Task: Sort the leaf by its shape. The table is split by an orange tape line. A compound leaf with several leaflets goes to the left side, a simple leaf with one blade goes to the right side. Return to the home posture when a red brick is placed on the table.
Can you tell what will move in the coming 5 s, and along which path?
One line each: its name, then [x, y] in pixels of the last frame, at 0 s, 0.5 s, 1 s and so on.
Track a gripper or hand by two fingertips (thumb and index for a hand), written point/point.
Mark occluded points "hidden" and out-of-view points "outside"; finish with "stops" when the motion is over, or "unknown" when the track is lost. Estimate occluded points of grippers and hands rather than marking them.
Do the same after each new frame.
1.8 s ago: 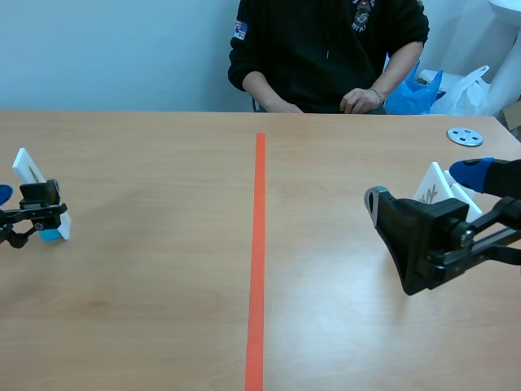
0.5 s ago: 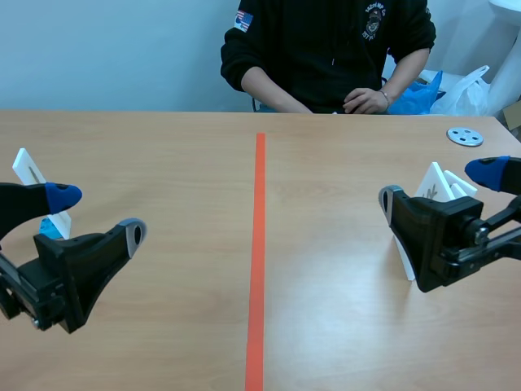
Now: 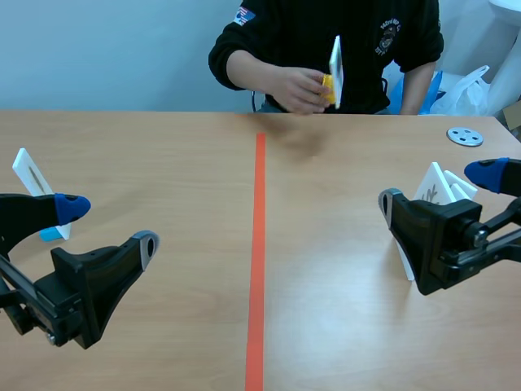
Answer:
white ginkgo leaf card with yellow base: [335, 74] [253, 226] [256, 230] [258, 234] [260, 236] [260, 236] [260, 236] [260, 236] [260, 237] [261, 239] [249, 221]
hand on the left: [327, 77]/[330, 90] [275, 220]/[223, 231] [275, 178]/[241, 188] [276, 135]/[258, 145] [278, 110]/[272, 117] [280, 109]/[275, 115] stops
robot's left gripper: [83, 205]/[144, 232] [83, 205]/[144, 232] [83, 205]/[144, 232] [83, 205]/[144, 232] [92, 213]/[151, 241] [144, 218]/[194, 248] [199, 212]/[244, 246] [231, 220]/[270, 260] [257, 229]/[294, 275] [265, 237]/[270, 243] [258, 225]/[259, 225]

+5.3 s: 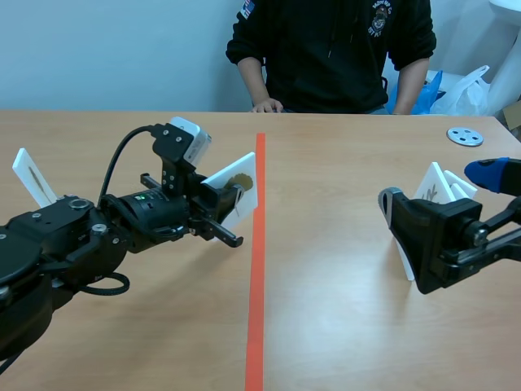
white ginkgo leaf card with yellow base: [230, 195] [146, 212] [101, 220] [66, 227] [61, 235] [63, 239] stops
red and green brick flower: hidden hidden hidden hidden hidden hidden hidden [461, 115] [373, 113] [329, 143] [296, 180]
hand on the left: [282, 108]/[278, 112] [282, 108]/[278, 112] [282, 108]/[277, 112] [280, 108]/[275, 112] [285, 110]/[278, 112] [288, 111]/[281, 113] [287, 111]/[280, 113] [295, 111]/[287, 113] [336, 110]/[327, 114] [328, 144]/[300, 139] [308, 186]/[256, 171]
hand on the right: outside outside outside [395, 116]/[400, 123] outside outside outside [452, 112]/[472, 113] [365, 108]/[383, 114] outside outside
robot's left gripper: [235, 188]/[235, 189] [156, 208]/[157, 208] [87, 200]/[88, 200] [61, 221]/[63, 221] [55, 225]/[57, 225] [44, 226]/[67, 223] [43, 180]/[71, 178] [73, 143]/[137, 161] [84, 177]/[155, 211] [79, 165]/[152, 190] [79, 166]/[152, 191]

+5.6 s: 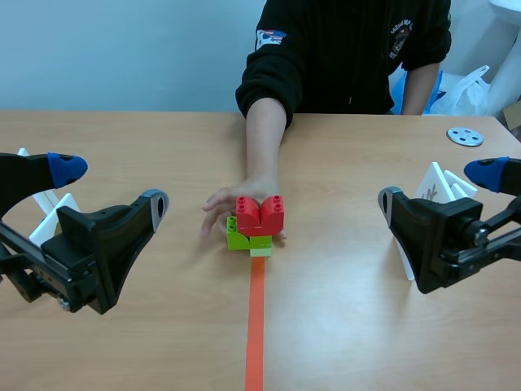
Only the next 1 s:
hand on the left: [284, 237]/[204, 209] [286, 149]/[249, 152] [279, 110]/[272, 117]

